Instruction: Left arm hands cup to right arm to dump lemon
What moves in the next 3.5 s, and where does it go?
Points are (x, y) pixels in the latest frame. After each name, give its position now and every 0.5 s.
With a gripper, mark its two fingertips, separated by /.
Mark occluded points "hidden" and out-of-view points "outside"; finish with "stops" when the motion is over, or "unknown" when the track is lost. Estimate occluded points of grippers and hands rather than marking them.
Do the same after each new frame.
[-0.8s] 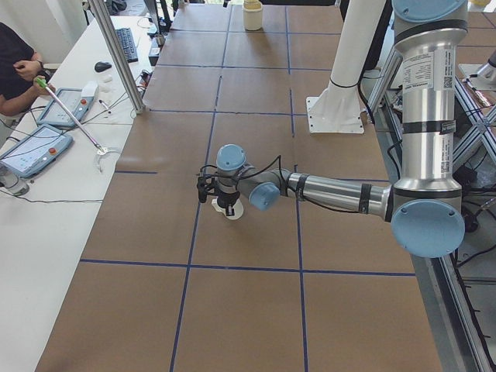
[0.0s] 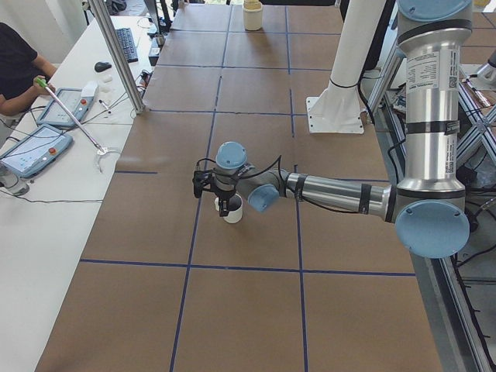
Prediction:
robot's left gripper: (222, 213)/(221, 197) (210, 215)/(214, 191) (212, 237)/(220, 212) (229, 256)/(233, 227) (235, 255)/(238, 227) (238, 252)/(241, 224) (239, 253)/(243, 225) (235, 255)/(240, 227)
robot's right gripper: (228, 5)/outside (242, 2)/outside (251, 1)/outside (257, 4)/outside (260, 5)/outside (263, 5)/outside outside outside

